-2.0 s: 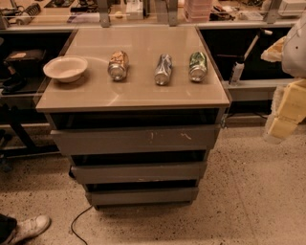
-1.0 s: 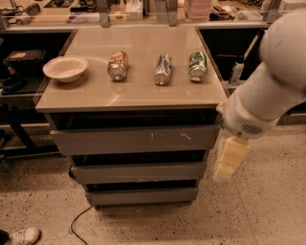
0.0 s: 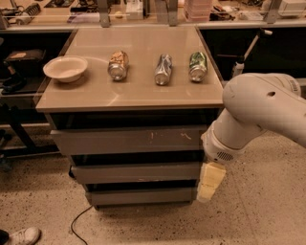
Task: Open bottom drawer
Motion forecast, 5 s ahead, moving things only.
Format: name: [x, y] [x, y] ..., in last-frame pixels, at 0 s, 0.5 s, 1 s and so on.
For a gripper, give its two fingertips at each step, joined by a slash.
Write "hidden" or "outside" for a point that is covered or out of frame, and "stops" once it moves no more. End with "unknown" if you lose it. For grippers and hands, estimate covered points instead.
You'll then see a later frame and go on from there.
robot gripper with yellow fingers: [203, 200]/[202, 137] [188, 206]/[192, 151] [176, 212]/[184, 165] [176, 217]/[183, 170] [172, 221]/[179, 175] [168, 227]/[176, 184] [169, 232]/[177, 190] [169, 229]/[178, 190] [171, 224]/[179, 188] [171, 221]/[180, 187] [171, 218]/[181, 185]

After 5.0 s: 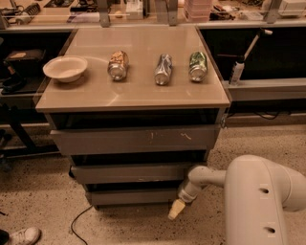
gray drawer: [142, 191] [142, 191] [142, 191] [142, 192] [142, 194] [142, 195] [142, 195] [142, 195] [142, 195] [142, 196] [142, 199]
robot gripper with yellow fingers: [171, 218]/[181, 185] [169, 219]/[179, 185] [169, 221]/[178, 187] [169, 225]/[178, 190] [169, 228]/[177, 192] [169, 231]/[176, 193] [168, 229]/[175, 191] [168, 227]/[175, 190] [168, 225]/[175, 189] [168, 227]/[174, 191] [170, 231]/[175, 196]

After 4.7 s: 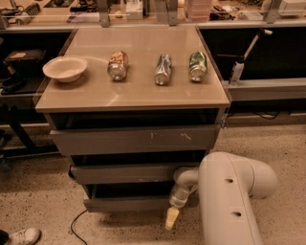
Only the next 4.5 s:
gray drawer: [142, 196] [142, 200] [142, 202] [142, 205] [142, 207] [142, 209] [142, 212] [143, 215] [143, 219] [143, 223]
robot gripper with yellow fingers: [168, 228]/[174, 192] [171, 233]/[176, 198] [175, 237]/[179, 202] [178, 241]/[182, 206] [182, 243]/[185, 211] [185, 243]/[187, 214] [188, 243]/[189, 217] [192, 243]/[192, 222] [198, 243]/[197, 227] [204, 243]/[202, 233]

